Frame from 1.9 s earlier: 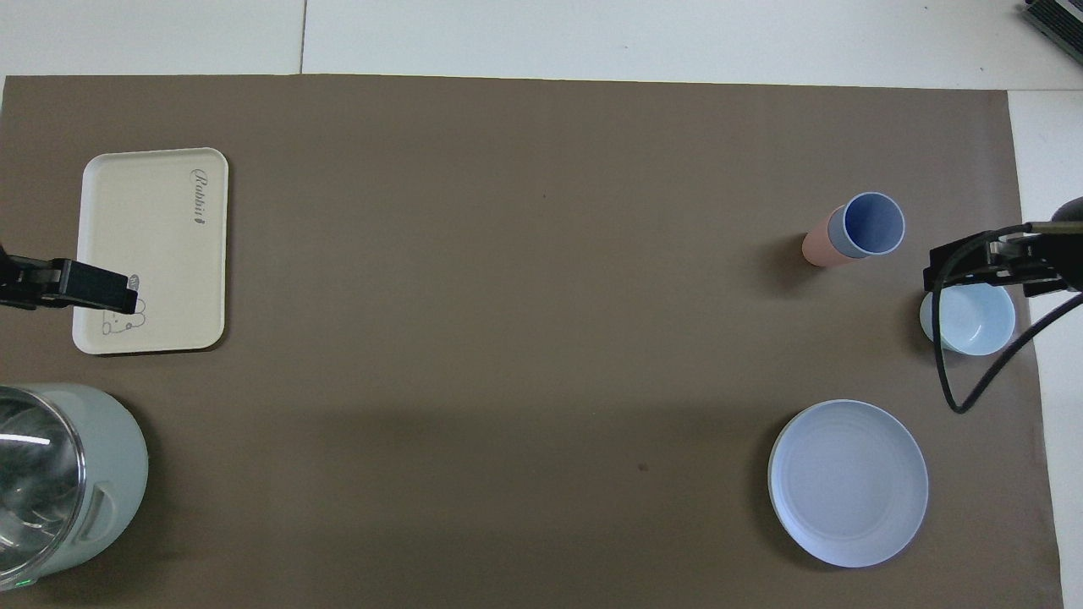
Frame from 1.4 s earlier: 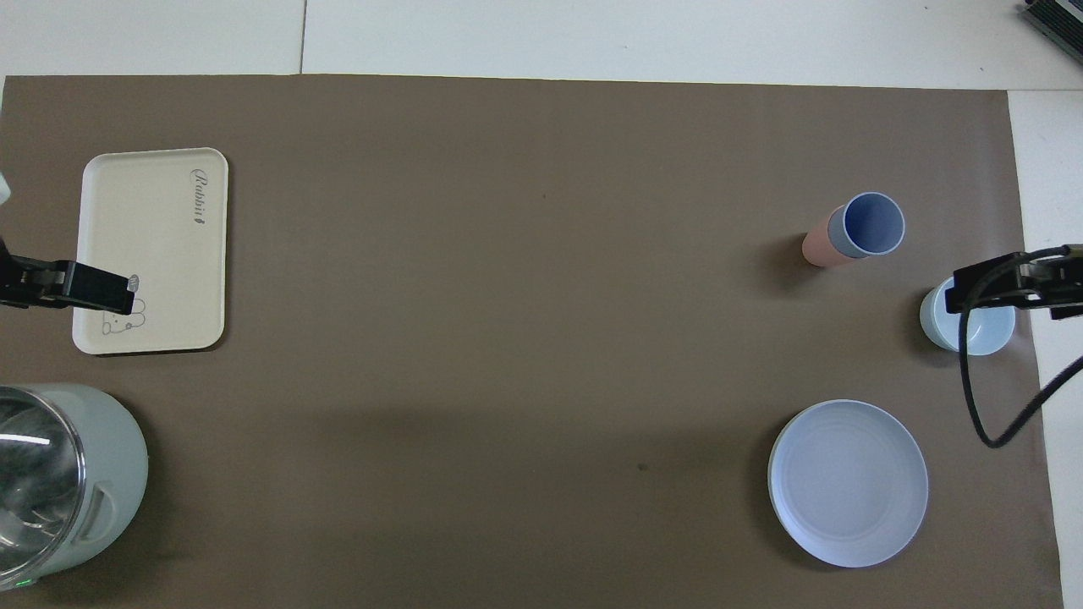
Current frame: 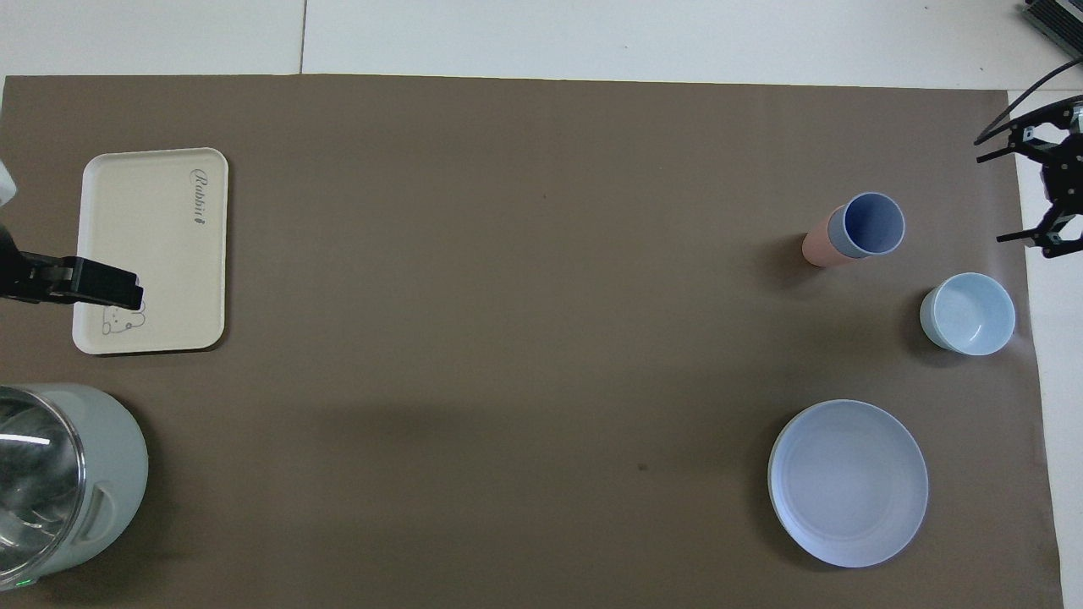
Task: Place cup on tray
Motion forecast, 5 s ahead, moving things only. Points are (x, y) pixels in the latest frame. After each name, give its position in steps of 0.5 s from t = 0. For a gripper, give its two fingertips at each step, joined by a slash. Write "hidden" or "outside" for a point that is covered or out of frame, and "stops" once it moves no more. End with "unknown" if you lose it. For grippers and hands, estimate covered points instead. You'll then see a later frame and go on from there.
blue cup: (856, 232) (856, 232) (853, 232) (843, 232) (826, 231) (806, 231) (781, 229) (680, 214) (624, 208) (578, 205) (572, 198)
pink cup: (843, 237) (843, 237) (839, 237) (831, 237) (814, 236) (794, 235) (770, 233) (677, 217) (625, 213) (581, 210) (575, 203)
robot's left gripper: (132, 297)/(37, 292) (128, 297)/(33, 293) (127, 297)/(33, 293) (125, 297)/(30, 293) (125, 297)/(30, 293) (125, 297)/(30, 293) (123, 297)/(28, 293) (264, 283)/(172, 293) (486, 254)/(410, 290) (573, 257)/(513, 284) (585, 238)/(533, 262)
robot's right gripper: (1007, 235)/(987, 162) (945, 226)/(932, 163) (889, 236)/(876, 179) (839, 252)/(827, 196) (828, 263)/(816, 206) (815, 266)/(803, 210) (745, 263)/(733, 209) (653, 254)/(642, 194) (586, 253)/(580, 190) (573, 248)/(568, 185) (570, 242)/(567, 179)

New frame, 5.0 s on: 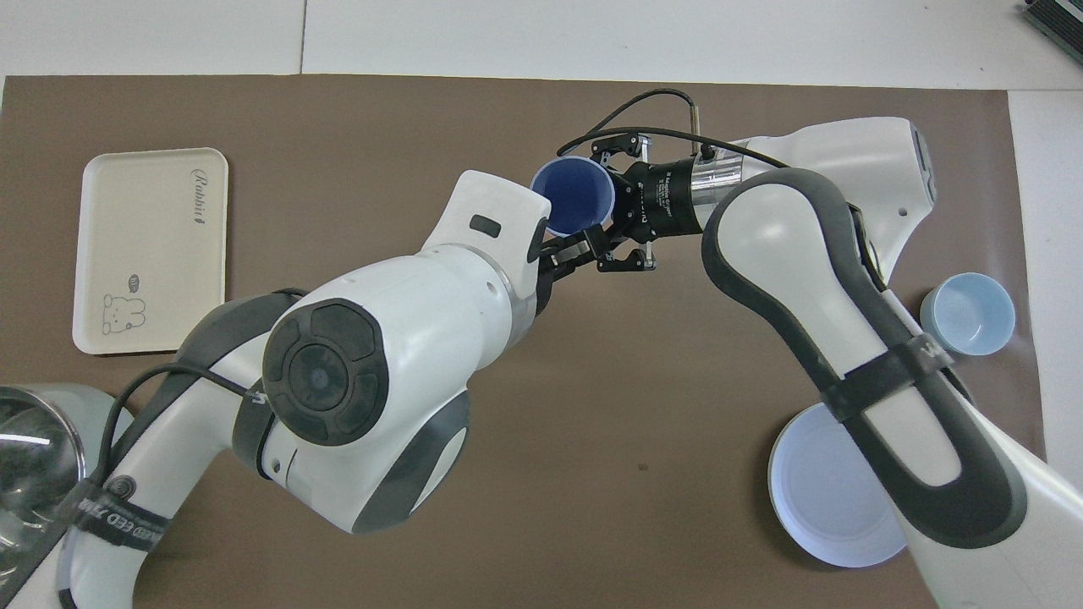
blue cup: (572, 198) (569, 199) (566, 200) (565, 200) (553, 196) (403, 179) (239, 200) (125, 233) (150, 266) stops
pink cup: (575, 203) (573, 204) (571, 205) (570, 205) (580, 205) (642, 189) (732, 200) (806, 212) (822, 212) (831, 210) (839, 210)
robot's left gripper: (585, 238)/(533, 262) (570, 229)/(517, 255) (552, 201)/(502, 229) (553, 213)/(531, 225) (533, 211)/(529, 214) (338, 193)/(333, 196) (68, 214)/(65, 216) (101, 246)/(98, 248) (121, 271)/(113, 275) (105, 245)/(47, 261) (138, 307)/(58, 300)
robot's right gripper: (570, 242)/(567, 179) (568, 243)/(565, 180) (567, 244)/(564, 181) (567, 244)/(564, 181) (573, 242)/(571, 179) (639, 224)/(642, 163) (746, 226)/(756, 175) (788, 237)/(799, 190) (805, 237)/(820, 191) (825, 246)/(838, 192) (862, 257)/(867, 199)

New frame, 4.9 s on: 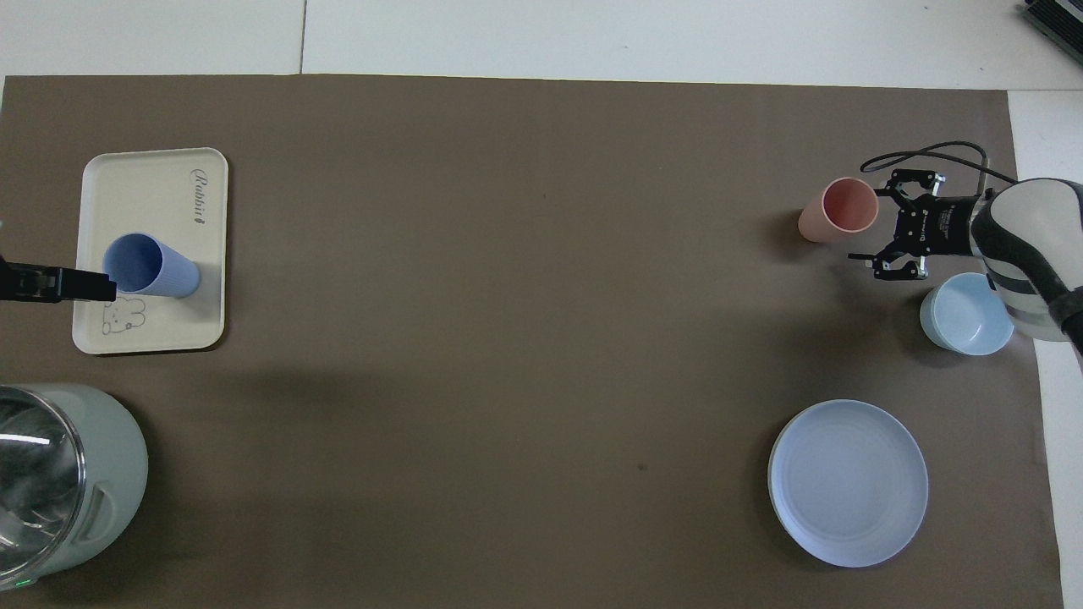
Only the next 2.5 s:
robot's left gripper: (107, 289)/(26, 287) (228, 325)/(151, 311) (181, 304)/(94, 299) (135, 285)/(40, 281) (154, 288)/(61, 281) (177, 291)/(85, 281)
robot's right gripper: (850, 253)/(861, 195) (915, 264)/(884, 217) (966, 243)/(907, 227) (977, 245)/(900, 245) (1018, 251)/(928, 255) (1052, 273)/(955, 276)

